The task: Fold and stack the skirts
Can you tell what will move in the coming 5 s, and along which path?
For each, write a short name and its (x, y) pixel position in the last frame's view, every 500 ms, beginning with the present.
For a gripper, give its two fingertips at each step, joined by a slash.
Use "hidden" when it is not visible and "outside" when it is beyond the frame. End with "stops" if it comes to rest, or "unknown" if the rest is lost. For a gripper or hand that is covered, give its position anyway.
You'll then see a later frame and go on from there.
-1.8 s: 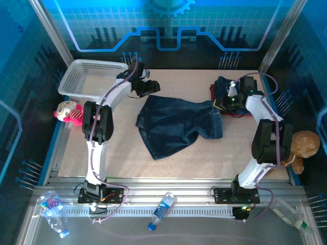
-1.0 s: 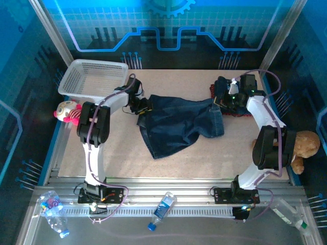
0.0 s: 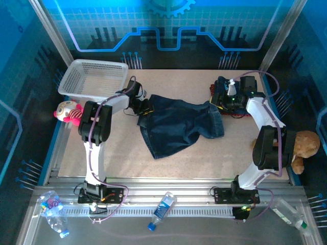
dark blue denim skirt with buttons: (175, 122) (175, 123) (175, 123) (176, 109) (173, 87) (163, 67) (157, 53) (157, 80) (156, 106) (161, 112) (165, 113)
robot's left gripper: (150, 112)/(152, 111) (150, 112)/(154, 110) (151, 112)/(153, 111) (145, 101)/(145, 101) (114, 54)/(114, 54) (112, 29)/(113, 29) (109, 55)/(109, 55) (96, 115)/(108, 106) (122, 121)/(134, 111) (114, 129)/(127, 118) (123, 140)/(131, 134)
robot's right gripper: (210, 101)/(214, 104) (209, 107)/(215, 110) (210, 110)/(215, 112) (218, 105)/(218, 105) (236, 70)/(236, 69) (211, 44)/(211, 44) (201, 80)/(201, 79) (194, 130)/(203, 112) (177, 117)/(190, 120) (177, 123)/(190, 129) (186, 120)/(199, 126)

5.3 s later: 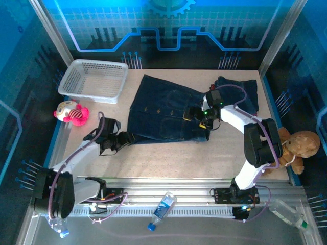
dark blue denim skirt with buttons: (165, 113) (165, 113) (166, 113) (167, 117) (168, 118) (168, 118) (169, 118) (171, 119) (172, 122) (168, 123) (161, 125)
robot's left gripper: (126, 144)/(133, 140) (131, 141)/(134, 139) (125, 136)/(127, 135) (116, 144)/(126, 135) (124, 155)/(134, 141) (128, 156)/(136, 145) (131, 156)/(131, 156) (124, 153)/(134, 144) (139, 145)/(152, 134) (132, 153)/(144, 141) (139, 139)/(152, 129)
robot's right gripper: (186, 118)/(199, 125) (180, 120)/(193, 126) (185, 119)/(197, 128) (192, 119)/(206, 127) (204, 138)/(216, 146) (203, 136)/(211, 143) (209, 138)/(209, 138) (213, 142)/(220, 147) (199, 129)/(212, 139) (183, 131)/(197, 139) (185, 108)/(198, 116)

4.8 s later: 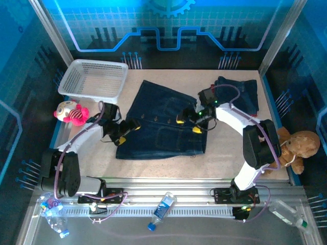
robot's left gripper: (126, 140)/(138, 129) (148, 152)/(160, 141) (139, 153)/(150, 143) (147, 142)/(160, 134) (136, 124)/(149, 114) (132, 129)/(144, 119) (133, 131)/(144, 121) (120, 131)/(133, 120) (106, 149)/(117, 135) (104, 152)/(112, 136) (104, 155)/(111, 138)
robot's right gripper: (179, 122)/(193, 130) (184, 107)/(197, 115) (185, 107)/(197, 115) (190, 118)/(204, 125) (192, 139)/(201, 143) (192, 144)/(194, 145) (200, 157)/(201, 158) (200, 145)/(213, 151) (193, 153)/(205, 165) (194, 156)/(200, 167) (195, 155)/(199, 163)

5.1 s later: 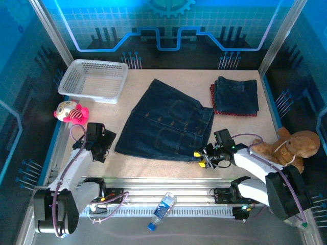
dark blue denim skirt with buttons: (165, 125) (165, 125) (164, 124) (162, 121) (160, 117) (160, 110) (163, 106) stops
robot's left gripper: (105, 154)/(112, 138) (115, 155)/(120, 144) (116, 156)/(119, 151) (116, 144)/(116, 144) (104, 126)/(105, 126) (120, 90)/(120, 90) (129, 80)/(129, 80) (133, 80)/(133, 80) (130, 84)/(140, 76) (151, 104)/(161, 93) (143, 113)/(153, 102)
robot's right gripper: (195, 155)/(198, 162) (198, 157)/(198, 158) (198, 158)/(198, 158) (200, 156)/(200, 156) (199, 136)/(199, 136) (205, 112)/(205, 112) (206, 105)/(206, 105) (206, 107)/(206, 107) (203, 93)/(209, 106) (187, 95)/(197, 107) (188, 108)/(200, 118)

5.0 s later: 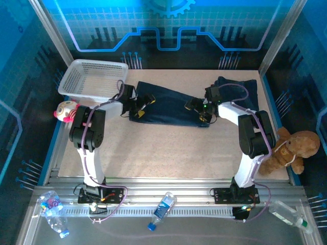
dark blue denim skirt with buttons: (165, 107) (163, 111) (162, 116) (161, 119) stops
robot's left gripper: (143, 113)/(153, 102) (136, 120)/(146, 108) (138, 111)/(147, 99) (133, 108)/(142, 96) (130, 131)/(137, 116) (139, 124)/(145, 109) (142, 128)/(143, 113) (137, 130)/(140, 115) (153, 112)/(159, 108) (163, 122)/(164, 122) (161, 125)/(162, 125)
robot's right gripper: (188, 108)/(200, 117) (182, 110)/(195, 118) (169, 101)/(180, 109) (172, 98)/(185, 105) (161, 105)/(173, 114) (158, 113)/(169, 122) (158, 117)/(168, 128) (187, 113)/(200, 123) (201, 133)/(209, 144) (197, 129)/(202, 138) (196, 129)/(199, 137)

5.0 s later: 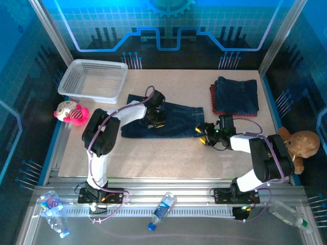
robot's left gripper: (161, 126)/(162, 126) (167, 125)/(167, 125) (136, 118)/(140, 116) (127, 128)/(132, 125) (134, 124)/(135, 124) (136, 124)/(136, 124) (136, 125)/(136, 124) (136, 124)/(137, 124) (134, 124)/(134, 124) (127, 118)/(129, 116) (146, 127)/(147, 125)
robot's right gripper: (196, 129)/(199, 137) (201, 126)/(202, 126) (204, 119)/(205, 119) (205, 116)/(206, 116) (190, 105)/(191, 105) (153, 117)/(154, 116) (152, 127)/(152, 126) (147, 126)/(147, 125) (143, 136)/(145, 130) (152, 109)/(152, 109) (160, 113)/(160, 113)

